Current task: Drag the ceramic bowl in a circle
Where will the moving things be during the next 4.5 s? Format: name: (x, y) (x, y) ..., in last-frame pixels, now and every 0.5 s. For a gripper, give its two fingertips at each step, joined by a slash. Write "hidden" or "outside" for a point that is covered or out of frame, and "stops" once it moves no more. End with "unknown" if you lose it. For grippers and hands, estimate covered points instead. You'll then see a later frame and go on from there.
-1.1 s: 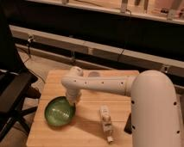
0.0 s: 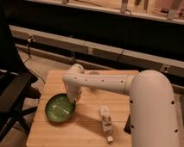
green ceramic bowl: (60, 108) (60, 107) (61, 106) (60, 107) (57, 111) (60, 115) (66, 118) (70, 116) (69, 113) (69, 112)
robot's right gripper: (75, 103)/(74, 103) (75, 102)/(74, 103) (76, 102)/(75, 102) (75, 101)/(74, 101) (73, 104)/(72, 105) (71, 111)/(70, 111) (80, 115)/(79, 115) (84, 112)/(83, 113) (85, 109)/(84, 110) (85, 106)/(84, 106)

